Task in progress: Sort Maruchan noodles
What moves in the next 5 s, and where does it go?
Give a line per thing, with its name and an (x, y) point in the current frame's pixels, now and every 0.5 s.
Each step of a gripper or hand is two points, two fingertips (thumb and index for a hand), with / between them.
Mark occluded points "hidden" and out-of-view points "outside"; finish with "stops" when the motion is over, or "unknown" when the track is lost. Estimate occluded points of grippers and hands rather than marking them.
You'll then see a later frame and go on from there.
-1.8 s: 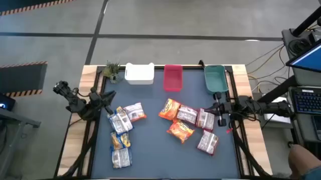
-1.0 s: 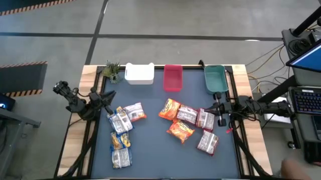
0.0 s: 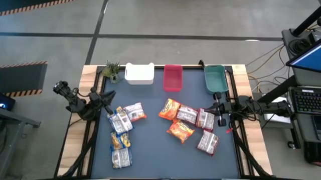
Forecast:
robot's left gripper: (115, 91)/(116, 92) (115, 91)/(116, 92) (115, 91)/(116, 92) (115, 91)/(116, 92) (115, 91)/(116, 92) (115, 91)/(116, 92) (116, 93)/(116, 93) (120, 95)/(120, 96) (131, 100)/(132, 101) (157, 119)/(156, 121) (162, 113)/(162, 114)
robot's right gripper: (202, 113)/(202, 113) (202, 113)/(202, 113) (202, 113)/(202, 113) (202, 112)/(202, 112) (202, 113)/(202, 113) (204, 106)/(204, 106) (198, 97)/(198, 97) (188, 94)/(188, 94) (183, 98)/(183, 98) (179, 99)/(179, 99) (179, 99)/(179, 99)

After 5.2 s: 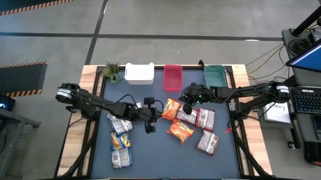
robot's left gripper: (163, 113)/(163, 115) (160, 108)/(160, 109) (154, 104)/(154, 105) (150, 104)/(150, 105) (149, 101)/(149, 102) (148, 104)/(149, 106) (152, 104)/(152, 106) (151, 105)/(151, 106) (151, 105)/(151, 106) (152, 104)/(152, 106) (157, 105)/(157, 106)
robot's right gripper: (179, 99)/(179, 99) (176, 99)/(176, 99) (182, 105)/(183, 105) (185, 103)/(185, 103) (181, 101)/(181, 101) (182, 103)/(182, 103) (188, 115)/(188, 115) (187, 118)/(187, 118) (180, 109)/(180, 109) (168, 108)/(168, 108) (178, 105)/(178, 105)

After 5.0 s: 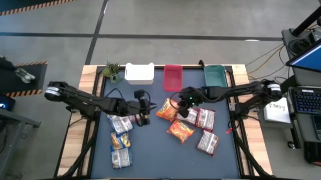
passer-by's hand with wristwatch: outside outside (40, 54)/(46, 55) (43, 69)/(49, 71) (44, 129)/(50, 130) outside outside outside outside outside outside
robot's left gripper: (157, 105)/(157, 106) (162, 106)/(163, 107) (164, 111)/(164, 112) (161, 113)/(162, 114) (157, 112)/(157, 113) (157, 112)/(157, 113) (158, 111)/(158, 113) (158, 112)/(158, 113) (158, 112)/(158, 113) (157, 111)/(157, 112) (155, 109)/(155, 110)
robot's right gripper: (178, 105)/(178, 105) (177, 102)/(177, 101) (176, 106)/(179, 102) (175, 106)/(180, 101) (172, 104)/(178, 100) (167, 108)/(171, 104) (166, 109)/(169, 105) (166, 108)/(168, 106) (165, 108)/(167, 106) stops

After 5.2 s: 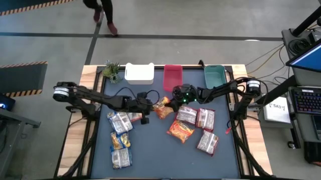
orange noodle packet: (163, 107) (162, 104) (164, 92) (167, 80) (172, 68) (171, 69) (171, 69) (170, 69) (171, 72) stops
hand on the right: outside outside outside outside (199, 178)/(197, 172) (197, 177)/(194, 168) (197, 175)/(194, 166) (196, 175)/(193, 166) (196, 175)/(193, 164) (196, 175)/(193, 165) outside
robot's left gripper: (154, 108)/(154, 110) (152, 102)/(152, 104) (147, 99)/(147, 101) (142, 92)/(142, 94) stops
robot's right gripper: (165, 105)/(166, 103) (165, 102)/(166, 100) (168, 94)/(169, 93) (171, 75)/(172, 72) (173, 69)/(174, 66) (172, 69)/(172, 67) (172, 70)/(172, 67) (171, 69)/(171, 67) (171, 70)/(172, 65) (171, 69)/(171, 65) (171, 66)/(171, 66)

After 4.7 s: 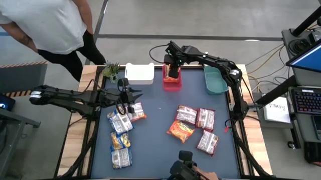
hand on the left: outside outside outside outside outside outside (86, 26)/(89, 31) (92, 44)/(96, 47) (78, 60)/(84, 65) (84, 55)/(90, 60) (90, 50)/(96, 54)
robot's left gripper: (142, 91)/(142, 93) (142, 91)/(142, 93) (142, 91)/(143, 93) (141, 98)/(142, 100) (135, 116)/(136, 117) (128, 120)/(128, 121) (121, 109)/(123, 115) (121, 110)/(124, 116) (122, 112)/(124, 115) (131, 115)/(131, 115) (124, 120)/(124, 120)
robot's right gripper: (171, 68)/(171, 66) (171, 67)/(171, 67) (171, 81)/(171, 81) (171, 94)/(171, 94) (172, 95)/(172, 95) (172, 95)/(172, 95) (174, 97)/(174, 97) stops

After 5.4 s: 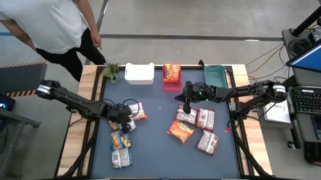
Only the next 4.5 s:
blue and white noodle packet: (123, 123) (125, 123) (126, 124) (126, 124) (130, 124) (135, 122) (135, 122) (136, 123) (138, 125) (143, 123)
robot's left gripper: (132, 120)/(132, 120) (126, 121)/(126, 121) (115, 120)/(117, 124) (115, 122)/(117, 126) (125, 120)/(125, 120) (129, 112)/(129, 112) (128, 117)/(128, 118) (125, 114)/(128, 120) (131, 119)/(133, 123) (137, 122)/(137, 122)

